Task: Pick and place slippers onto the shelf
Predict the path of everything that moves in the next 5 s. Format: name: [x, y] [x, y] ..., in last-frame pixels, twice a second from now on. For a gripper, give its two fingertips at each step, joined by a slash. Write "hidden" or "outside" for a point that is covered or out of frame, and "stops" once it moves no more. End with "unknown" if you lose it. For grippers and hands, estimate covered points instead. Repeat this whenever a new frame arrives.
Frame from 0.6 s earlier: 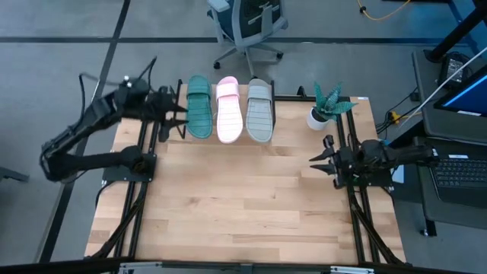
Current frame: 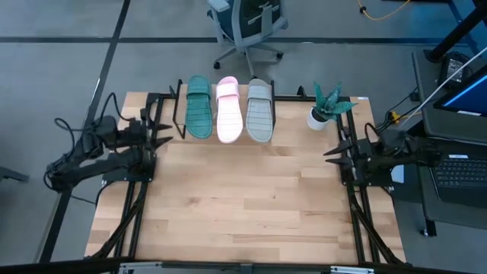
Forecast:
robot's left gripper: [173, 126]/[174, 136] [187, 137]/[188, 145] [192, 143]/[193, 152] [194, 153]/[194, 162] stops
robot's right gripper: [326, 161]/[324, 155] [310, 170]/[308, 165] [308, 171]/[306, 166] [308, 176]/[307, 171] [308, 176]/[306, 171] [308, 176]/[306, 171] [308, 170]/[307, 165] [306, 162]/[305, 157] stops

